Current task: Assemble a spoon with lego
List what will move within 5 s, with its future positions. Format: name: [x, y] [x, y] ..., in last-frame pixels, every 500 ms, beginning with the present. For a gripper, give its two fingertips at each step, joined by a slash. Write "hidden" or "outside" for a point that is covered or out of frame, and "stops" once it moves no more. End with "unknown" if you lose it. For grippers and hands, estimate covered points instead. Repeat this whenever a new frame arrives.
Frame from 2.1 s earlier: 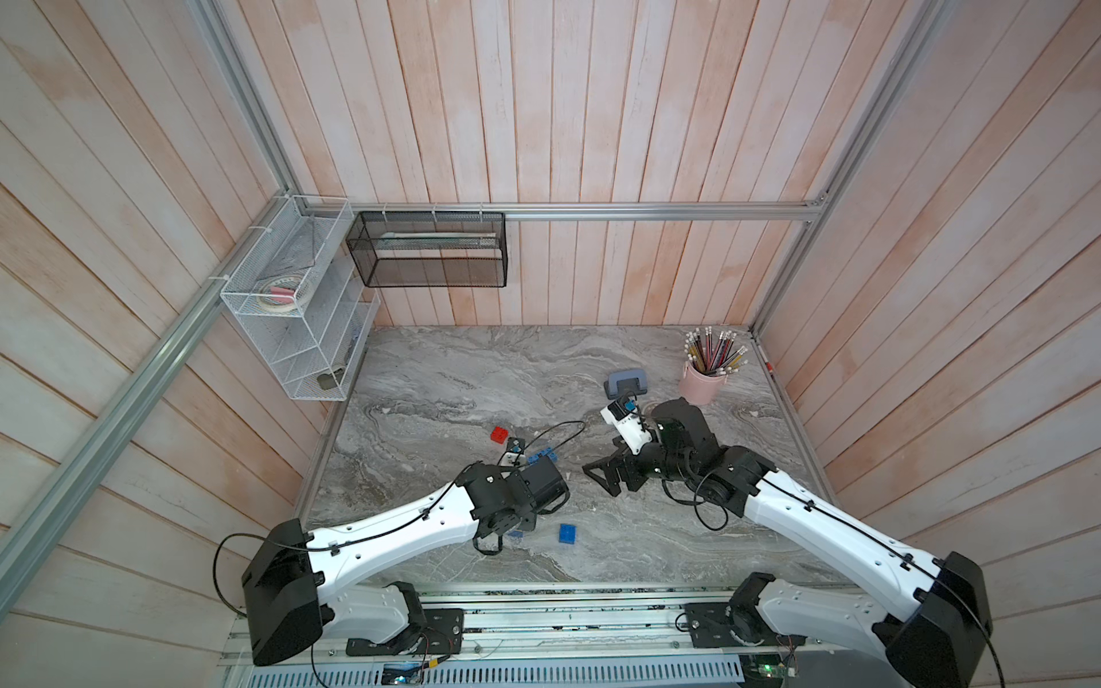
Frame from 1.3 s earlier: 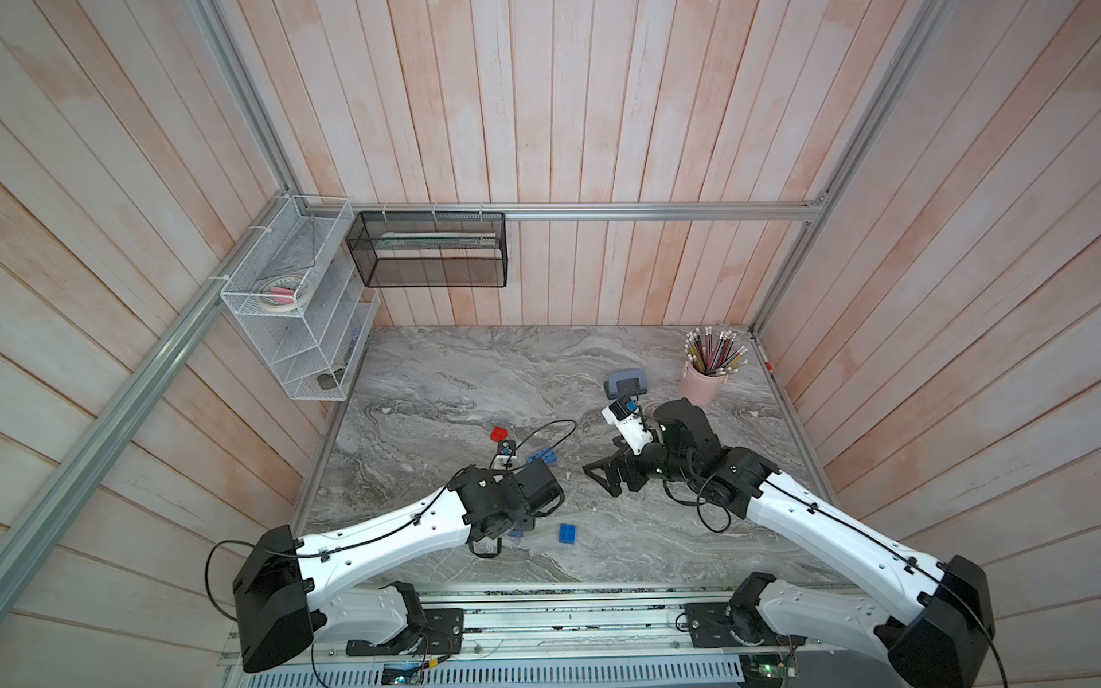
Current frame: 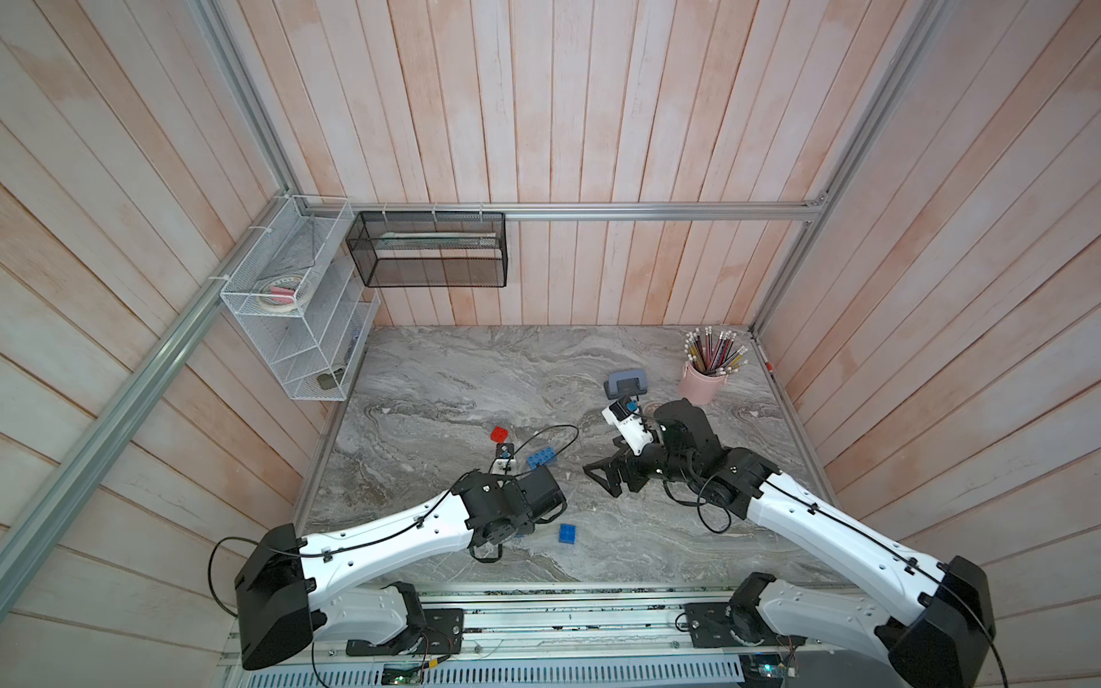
robot's left gripper: [489, 511]/[521, 511] [490, 512]/[522, 512] [490, 511]/[522, 511] [487, 514]/[524, 515] [478, 517]/[519, 521] [481, 511]/[522, 517] [475, 496]/[517, 496] [469, 491]/[511, 489] stops
robot's right gripper: [585, 469]/[613, 442] [585, 469]/[613, 443] [585, 470]/[612, 443] [585, 470]/[613, 443] [586, 470]/[613, 444] [581, 475]/[610, 452] [558, 538]/[587, 515] [568, 549]/[595, 522] [567, 532]/[585, 513] [566, 529]/[580, 513] [566, 525]/[575, 515]

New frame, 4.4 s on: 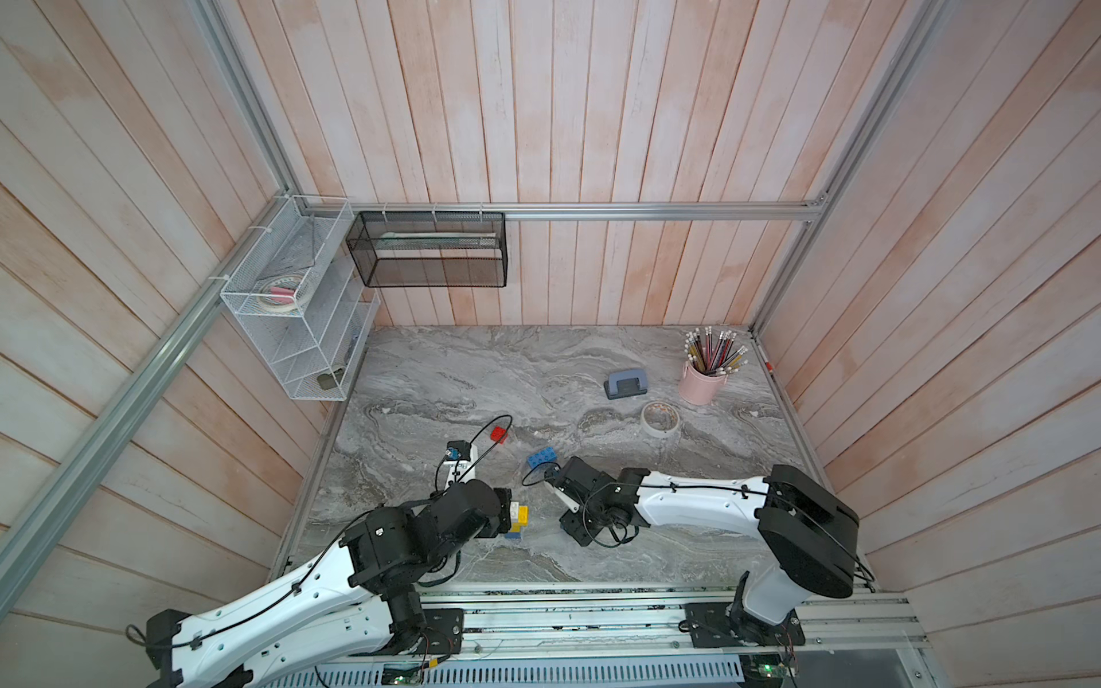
dark blue square lego brick: hidden hidden hidden [541, 493] [529, 506] [525, 508] [521, 511] [520, 513] hidden hidden hidden
robot's left gripper: [468, 495]/[510, 494] [467, 497]/[508, 496] [464, 508]/[503, 502] [456, 516]/[494, 505] [460, 517]/[497, 506] [465, 519]/[502, 508] stops
robot's right gripper: [567, 529]/[581, 514] [566, 526]/[575, 515] [565, 508]/[572, 495] [542, 501]/[545, 485] [530, 516]/[531, 500] [526, 516]/[527, 500] stops

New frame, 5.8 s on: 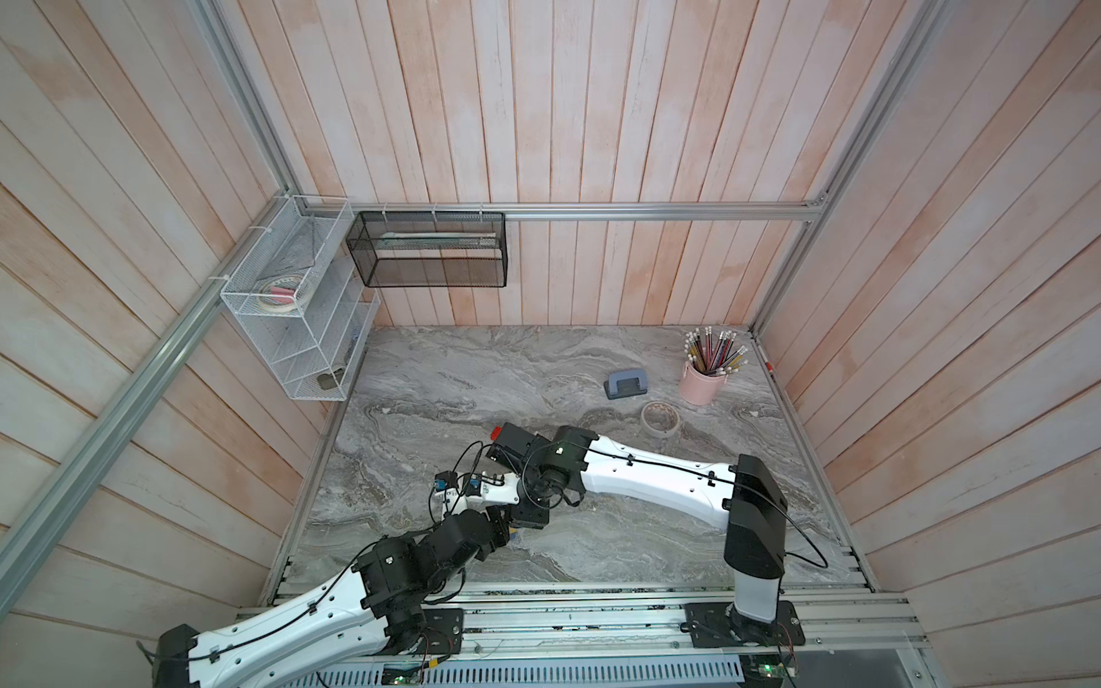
robot's left gripper: [472, 520]/[508, 510] [468, 519]/[505, 510] [469, 515]/[507, 508] [468, 508]/[505, 502] [461, 526]/[494, 516] [456, 536]/[489, 524] [456, 537]/[489, 525] [470, 542]/[492, 534] [482, 549]/[500, 544] [478, 539]/[495, 535] [478, 524]/[494, 519]
robot's right gripper: [512, 526]/[514, 497] [512, 507]/[518, 472] [547, 445]/[568, 419] [550, 476]/[570, 453] [542, 479]/[562, 455] [535, 454]/[552, 432] [536, 451]/[546, 437] [539, 453]/[546, 442] [539, 453]/[546, 443] [540, 454]/[547, 444] [545, 461]/[552, 451]

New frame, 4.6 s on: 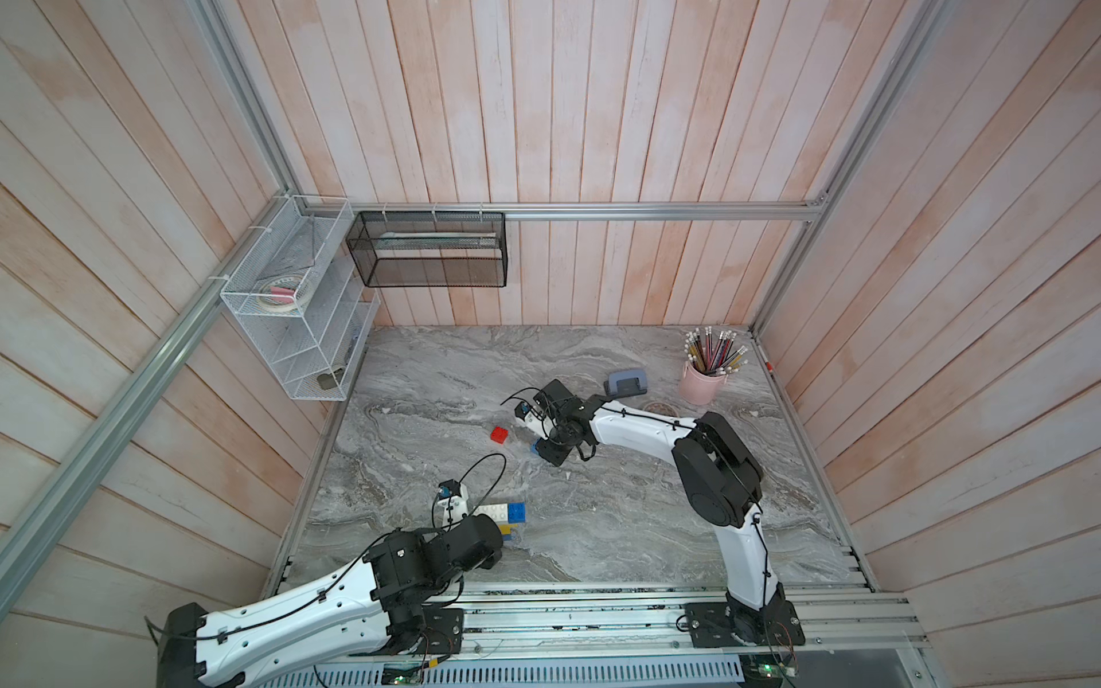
light blue long lego brick: [545, 447] [545, 452] [540, 462] [537, 448] [519, 442] [485, 480] hidden hidden hidden hidden hidden
robot's left gripper: [476, 536]/[494, 531] [478, 524]/[494, 519] [474, 529]/[490, 524] [471, 534]/[487, 529] [453, 509]/[473, 501] [399, 471]/[445, 453] [394, 474]/[440, 459] [399, 475]/[445, 461] [401, 477]/[447, 464] stops
robot's right gripper: [541, 456]/[548, 446] [545, 462]/[552, 452] [540, 474]/[548, 464] [536, 455]/[543, 445] [521, 450]/[529, 439] [485, 487]/[494, 474] [486, 504]/[496, 492] [486, 507]/[497, 495] [487, 505]/[498, 493] [491, 516]/[501, 503] [489, 515]/[499, 503]

